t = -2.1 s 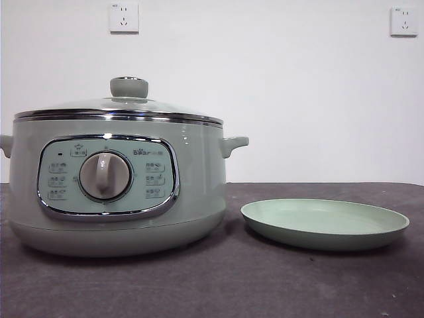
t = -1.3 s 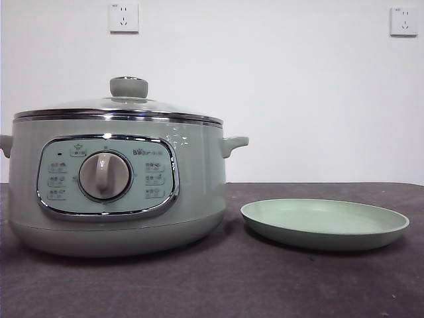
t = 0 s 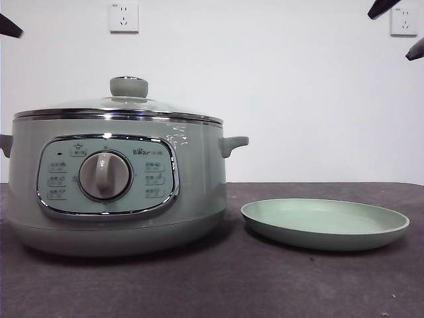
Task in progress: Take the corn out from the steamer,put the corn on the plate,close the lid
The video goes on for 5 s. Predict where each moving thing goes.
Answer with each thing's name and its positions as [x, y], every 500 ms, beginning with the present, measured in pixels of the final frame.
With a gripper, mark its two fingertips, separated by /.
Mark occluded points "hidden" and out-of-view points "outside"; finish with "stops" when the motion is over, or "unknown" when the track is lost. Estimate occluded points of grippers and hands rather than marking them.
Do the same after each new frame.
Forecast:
glass lid with knob: [119, 105] [119, 105] [119, 105] [115, 98] [78, 30] hidden hidden hidden hidden hidden [76, 0]
yellow corn cob: hidden hidden hidden hidden hidden hidden hidden hidden hidden [203, 45] [297, 30]
left gripper: [21, 34]/[43, 0] [87, 51]/[125, 25] [110, 89]/[149, 80] [111, 82]/[146, 79] [74, 13]/[106, 6] outside outside outside outside outside outside
right gripper: [370, 17]/[407, 58] [364, 15]/[401, 58] [364, 16]/[401, 58] [354, 8]/[389, 51] [250, 26]/[287, 64] [144, 73]/[186, 96] [106, 141]/[148, 144] [100, 178]/[139, 179] [120, 162]/[141, 156] [175, 67]/[201, 56] [275, 42]/[297, 27]

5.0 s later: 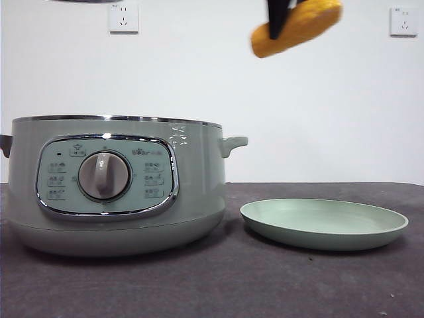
glass lid with knob: [76, 0] [66, 2] [66, 1] [66, 1] [66, 1] [75, 30] [102, 65] [120, 100] [117, 103] stops
yellow corn cob: [296, 27] [322, 96] [314, 184] [318, 209] [324, 215] stops
left gripper: outside outside outside outside outside [66, 11]/[100, 5] [96, 46]/[131, 44] [116, 90]/[151, 86] [115, 94]/[150, 92] [109, 83]/[152, 76] [103, 69]/[156, 54]
right gripper: [274, 39]/[296, 24] [299, 111]/[326, 94] [293, 193]/[321, 182] [292, 216]/[327, 206] [289, 219]/[337, 213] [286, 153]/[335, 155] [300, 89]/[351, 97] [319, 49]/[372, 60] [322, 51]/[374, 63] [323, 50]/[375, 61] [323, 48]/[376, 60]

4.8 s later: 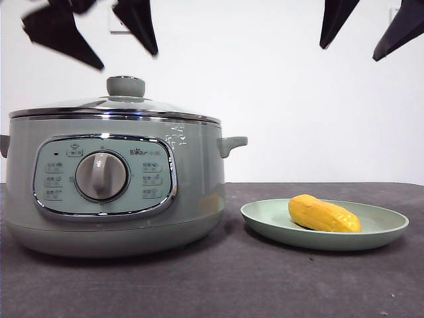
left gripper: [103, 69]/[156, 54] outside [13, 15]/[17, 10] [2, 55]/[5, 50] outside outside outside outside outside outside outside
right gripper: [323, 48]/[376, 60] outside [403, 15]/[406, 20] [405, 24]/[409, 28] [407, 27]/[411, 32] [408, 27]/[412, 32] [408, 27]/[412, 32] [408, 27]/[412, 32] [408, 27]/[412, 32] outside outside

